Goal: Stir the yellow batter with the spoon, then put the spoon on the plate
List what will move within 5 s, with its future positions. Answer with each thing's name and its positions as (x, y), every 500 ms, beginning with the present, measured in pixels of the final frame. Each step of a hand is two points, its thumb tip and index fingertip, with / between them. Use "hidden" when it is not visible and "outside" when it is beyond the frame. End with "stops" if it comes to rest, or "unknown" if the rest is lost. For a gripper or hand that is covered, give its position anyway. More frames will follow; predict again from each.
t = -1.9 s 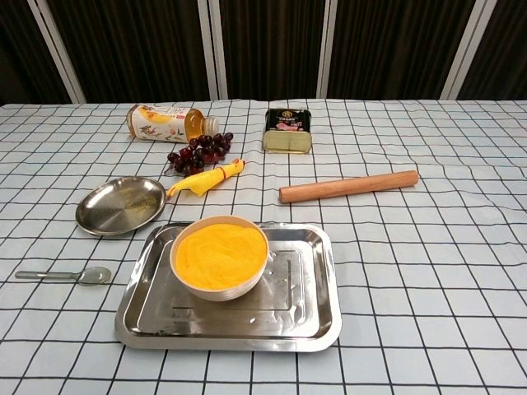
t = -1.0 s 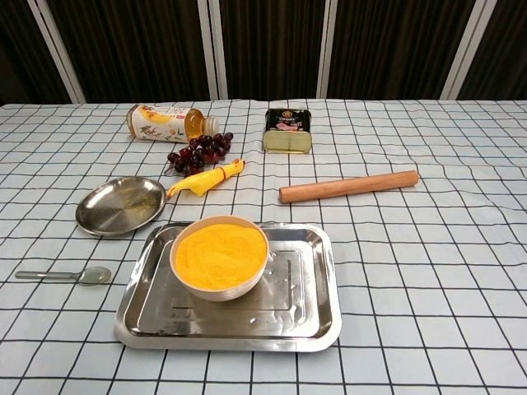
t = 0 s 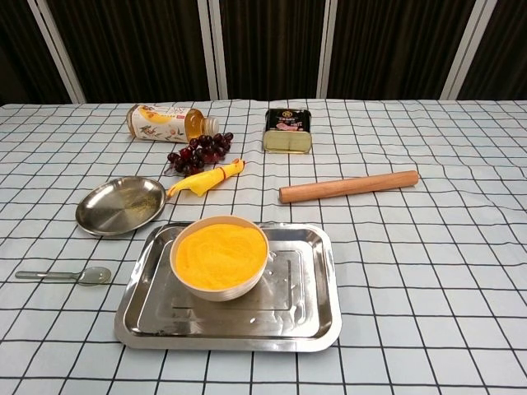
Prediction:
clear plastic spoon: (68, 276) (68, 276) (68, 276) (68, 275) (66, 277) (68, 267) (123, 232) (189, 229) (194, 240) stops
five-fingered robot hand: outside (32, 281)/(48, 252) (54, 276)/(61, 259) (51, 279)/(56, 266) (52, 282)/(54, 272) (55, 272)/(58, 261) (107, 236)/(109, 225) (168, 232)/(172, 216) (164, 233)/(175, 200) (135, 207)/(144, 183) (134, 205)/(142, 189)

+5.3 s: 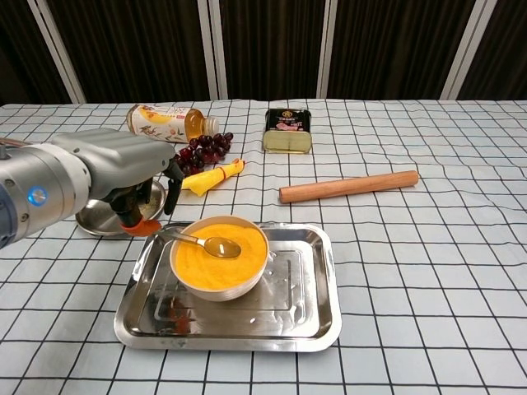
clear plastic spoon: (194, 240) (194, 240) (194, 240) (193, 241) (192, 241) (193, 232) (205, 205) (217, 197) (221, 201) (207, 198) (211, 211)
five-fingered robot hand: (160, 225)/(167, 214) (156, 232)/(165, 221) (160, 236)/(166, 226) (161, 237)/(165, 228) (160, 236)/(165, 228) (162, 223)/(166, 216) (176, 188)/(182, 182) (202, 174)/(212, 167) (210, 179)/(221, 171) (196, 176)/(207, 169) (201, 190)/(212, 183)

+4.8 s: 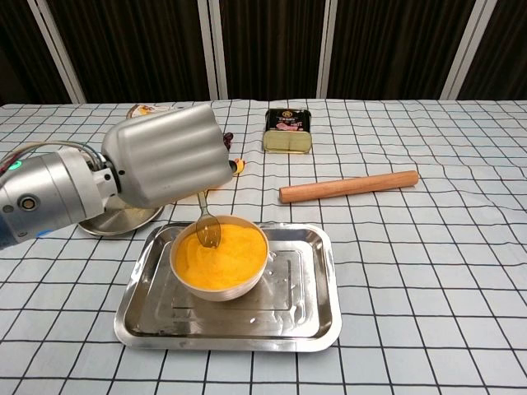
clear plastic spoon: (203, 206) (222, 216) (228, 210) (210, 194) (215, 208) (231, 209) (236, 199) (229, 200) (241, 217) (230, 226) (213, 212)
five-fingered robot hand: (193, 184)/(203, 177) (213, 195)/(224, 188) (218, 187)/(230, 180) (199, 172)/(210, 164) (204, 187)/(216, 179) (220, 187)/(231, 179) (223, 175)/(234, 167) (217, 174)/(229, 166) (230, 192)/(241, 185) (218, 202)/(230, 194) (201, 188)/(211, 181)

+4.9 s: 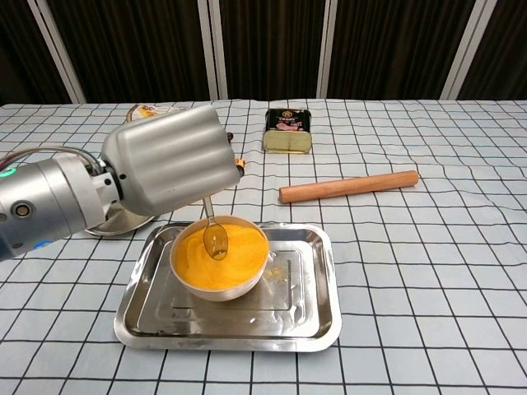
clear plastic spoon: (210, 215) (223, 201) (235, 206) (230, 217) (209, 209) (205, 187) (201, 192) (213, 204) (209, 198) (161, 172) (109, 170)
five-fingered robot hand: (198, 192)/(209, 184) (209, 175)/(221, 168) (222, 181)/(233, 174) (217, 194)/(228, 187) (196, 186)/(207, 179) (189, 162)/(200, 154) (189, 166)/(200, 159) (203, 180)/(215, 172) (194, 172)/(205, 165) (137, 148)/(145, 142) (84, 157)/(90, 151)

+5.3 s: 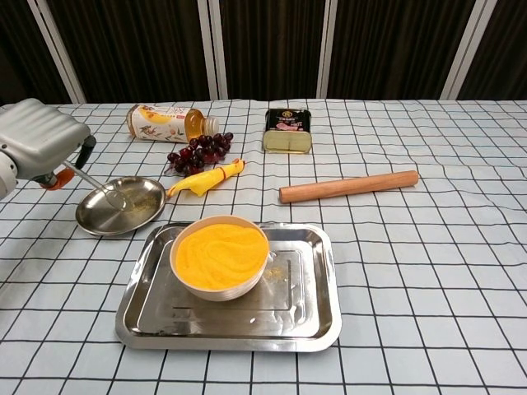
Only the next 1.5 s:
clear plastic spoon: (95, 183) (107, 209) (113, 206) (113, 206)
five-fingered robot hand: (72, 172)/(78, 167) (70, 202)/(68, 187) (49, 190)/(58, 164) outside

